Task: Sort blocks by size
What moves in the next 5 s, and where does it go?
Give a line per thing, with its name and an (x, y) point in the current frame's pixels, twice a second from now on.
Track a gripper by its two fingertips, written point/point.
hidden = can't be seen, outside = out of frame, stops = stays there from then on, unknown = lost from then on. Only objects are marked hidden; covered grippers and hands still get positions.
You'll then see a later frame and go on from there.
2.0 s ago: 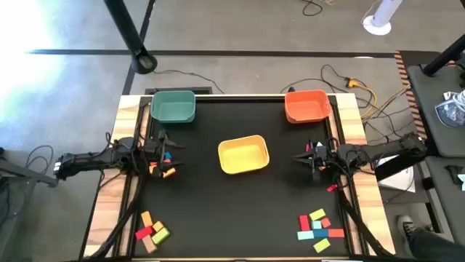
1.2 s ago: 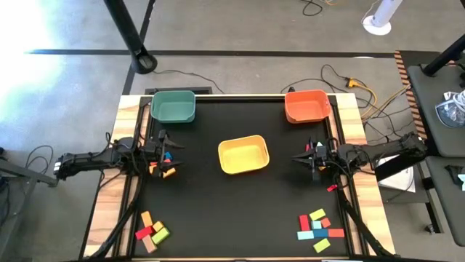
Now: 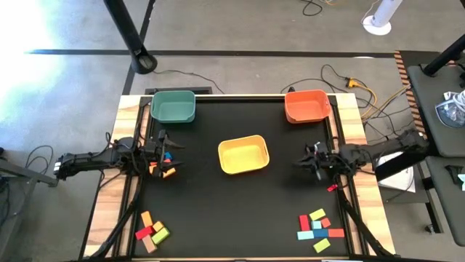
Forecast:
right gripper: (293, 162)/(293, 164) (297, 191)/(299, 193) (296, 214)/(298, 217) (297, 233)/(299, 237) (300, 233)/(300, 241) (302, 230)/(301, 242) (303, 229)/(302, 241) stops

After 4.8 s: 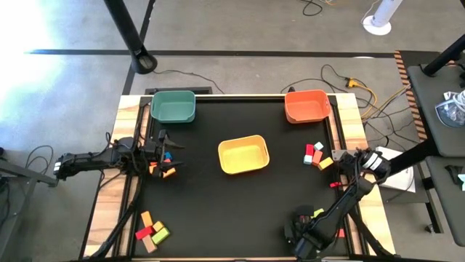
right gripper: (304, 230)/(304, 239) (302, 228)/(302, 237) (278, 212)/(278, 221) (255, 184)/(255, 193) (243, 160)/(243, 168) (240, 153)/(241, 162) (240, 152)/(241, 163) (242, 150)/(243, 163) (266, 185)/(267, 198) (297, 221)/(300, 234) (303, 224)/(308, 235)

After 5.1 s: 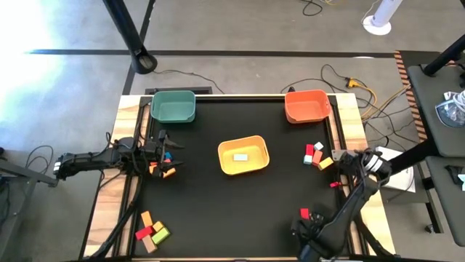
right gripper: (303, 223)/(309, 234) (301, 222)/(309, 230) (300, 221)/(309, 229) (300, 222)/(309, 229) (300, 223)/(311, 228) (298, 220)/(310, 224) (297, 218)/(310, 220) (297, 218)/(310, 220) (296, 218)/(310, 219) (292, 213)/(306, 213) (292, 212)/(306, 212)

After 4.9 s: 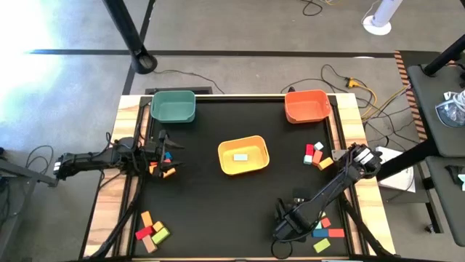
right gripper: (291, 211)/(305, 211) (296, 215)/(310, 214) (298, 216)/(310, 215) (299, 216)/(310, 215) (292, 211)/(301, 210) (273, 193)/(282, 192) (257, 167)/(266, 166) (247, 154)/(256, 152) (245, 155)/(257, 153) (255, 159)/(268, 156) (292, 195)/(301, 203)

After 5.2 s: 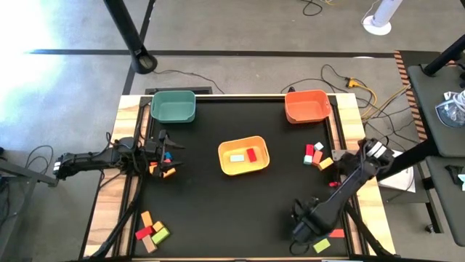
right gripper: (306, 210)/(313, 222) (312, 209)/(318, 221) (313, 209)/(319, 221) (314, 210)/(319, 220) (310, 207)/(314, 216) (282, 192)/(285, 200) (250, 168)/(251, 176) (239, 158)/(240, 167) (239, 158)/(240, 168) (239, 157)/(240, 169) (258, 186)/(259, 199)

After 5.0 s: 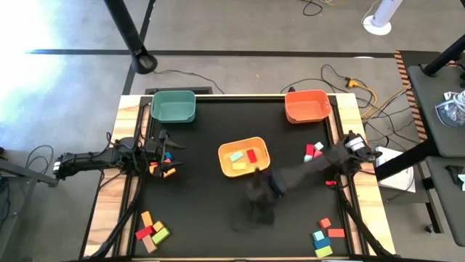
right gripper: (259, 188)/(261, 202) (305, 223)/(306, 237) (332, 229)/(332, 243) (334, 227)/(334, 240) (335, 228)/(335, 238) (335, 228)/(335, 237) (301, 203)/(302, 212) (257, 164)/(258, 173) (243, 151)/(244, 160) stops

